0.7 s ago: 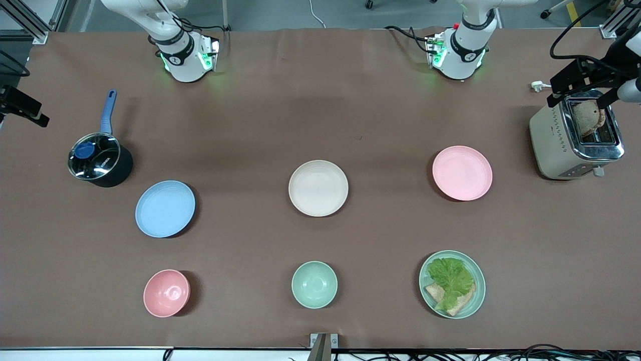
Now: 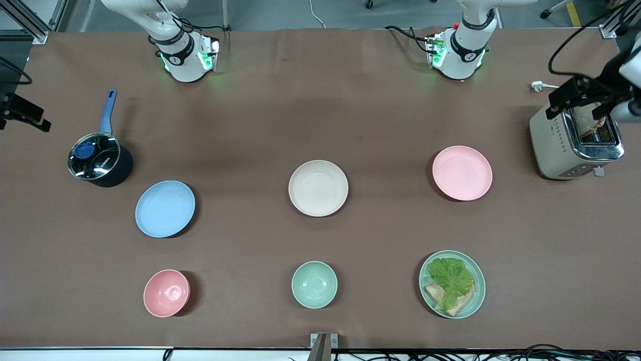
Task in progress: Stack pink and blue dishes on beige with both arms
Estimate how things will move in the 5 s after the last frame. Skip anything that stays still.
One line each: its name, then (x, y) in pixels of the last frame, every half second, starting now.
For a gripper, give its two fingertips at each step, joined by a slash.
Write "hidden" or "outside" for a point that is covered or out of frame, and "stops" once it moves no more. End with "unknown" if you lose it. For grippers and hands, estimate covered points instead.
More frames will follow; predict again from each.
pink plate: (462, 172) (462, 172) (462, 173) (461, 174) (461, 175) (438, 179) (384, 181) (339, 184) (324, 186) stops
blue plate: (165, 209) (165, 209) (166, 208) (169, 208) (171, 208) (170, 212) (197, 214) (232, 202) (257, 188) (279, 179) (302, 179)
robot's left gripper: (549, 116)/(591, 116) (532, 170)/(566, 171) (503, 173)/(528, 175) (486, 174)/(504, 174) (483, 176)/(491, 175) (474, 182)/(476, 182) (414, 179)/(415, 179) (363, 182)/(364, 182) (347, 178)/(351, 178) (354, 187)/(378, 184) (425, 198)/(459, 197)
robot's right gripper: (7, 126)/(48, 129) (49, 184)/(78, 185) (96, 211)/(115, 211) (129, 209)/(145, 208) (146, 204)/(150, 204) (140, 208)/(141, 208) (172, 207)/(173, 207) (206, 195)/(208, 195) (228, 178)/(229, 178) (247, 172)/(249, 172) (278, 170)/(279, 170)

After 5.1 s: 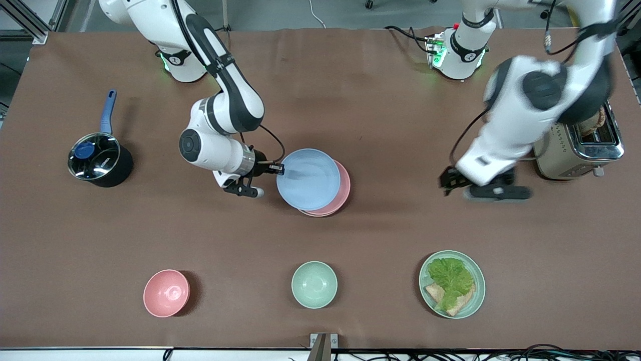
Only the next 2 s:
robot's left gripper: (448, 193)/(483, 194) (543, 134)/(587, 137) (584, 103)/(633, 105) (582, 100)/(631, 101) (572, 102)/(621, 103)
robot's right gripper: (281, 171)/(283, 171) (281, 173)/(290, 174) (205, 176)/(232, 179) (71, 150)/(105, 158) outside/(20, 131)

